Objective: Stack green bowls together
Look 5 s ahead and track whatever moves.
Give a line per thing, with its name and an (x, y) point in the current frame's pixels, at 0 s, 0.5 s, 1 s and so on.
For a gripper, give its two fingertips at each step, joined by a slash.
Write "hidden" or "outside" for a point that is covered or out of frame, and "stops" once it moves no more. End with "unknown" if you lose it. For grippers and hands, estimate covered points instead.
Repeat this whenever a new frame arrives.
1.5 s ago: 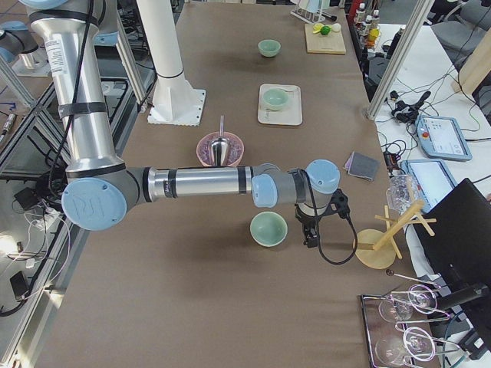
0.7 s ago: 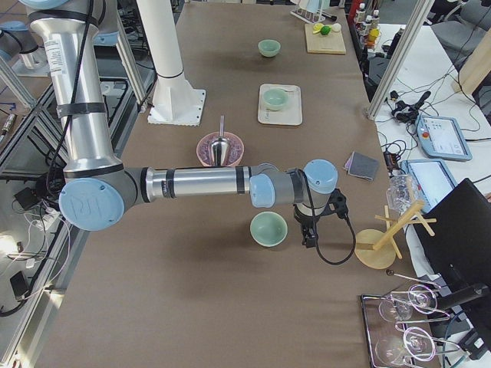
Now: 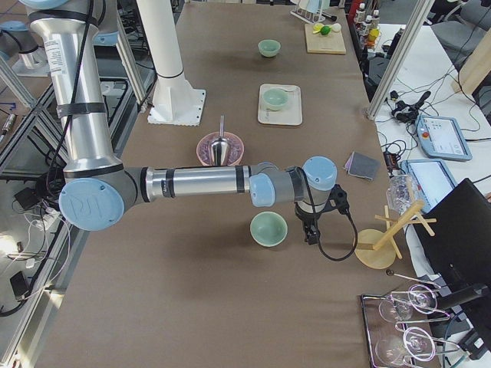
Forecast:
green bowl: (269, 48) (269, 48) (269, 48) (269, 48) (269, 49) (269, 50) (278, 53) (281, 61) (277, 74) (273, 86) (274, 94)
robot's left gripper: outside/(270, 5) outside/(272, 6) (274, 14)/(272, 20) (271, 30)/(269, 37) (269, 39)/(267, 43) (268, 43)/(268, 43) (277, 47)/(277, 47) (283, 55)/(284, 55) (275, 72)/(275, 72) (271, 81)/(271, 81) (273, 85)/(274, 85)
robot's right gripper: (298, 216)/(308, 240) (298, 215)/(308, 239) (294, 217)/(302, 240) (289, 220)/(298, 244) (288, 221)/(297, 244) (288, 221)/(297, 244) (285, 223)/(293, 246) (277, 235)/(285, 257) (274, 238)/(281, 259) stops

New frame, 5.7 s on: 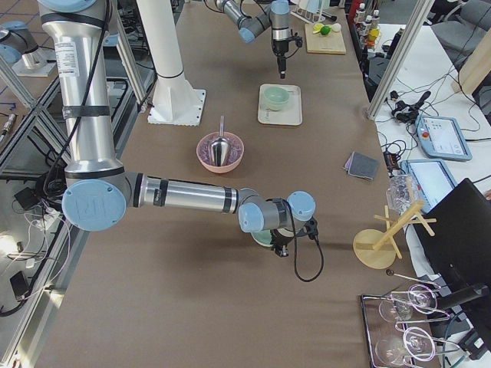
green bowl: (269, 228) (272, 184) (275, 140) (278, 95) hidden hidden hidden hidden (278, 94) stops
robot's left gripper: (280, 74)/(281, 79) (284, 64)/(287, 68) (281, 46)/(281, 50) (277, 32)/(275, 37) (277, 24)/(275, 29) (277, 23)/(275, 28) (278, 20)/(277, 25) (278, 8)/(275, 14) (270, 3)/(266, 10) stops
robot's right gripper: (272, 244)/(274, 250) (282, 226)/(283, 227) (299, 158)/(299, 159) (283, 106)/(283, 107) (278, 95)/(278, 95) (277, 92)/(277, 98) (293, 103)/(293, 119) (305, 158)/(310, 177) (308, 217)/(317, 241) (307, 230)/(317, 255) (307, 230)/(317, 255)

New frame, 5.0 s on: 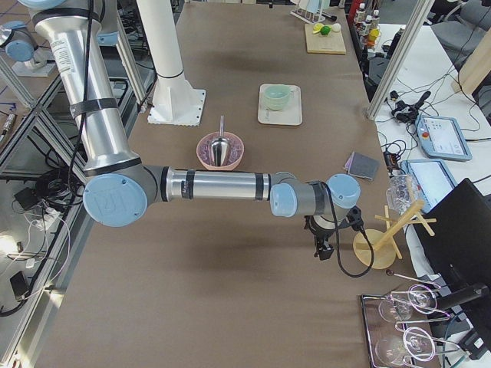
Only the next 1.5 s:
robot's right gripper: (307, 230)/(317, 255) (305, 232)/(315, 257) (303, 233)/(312, 258) (292, 232)/(301, 258)

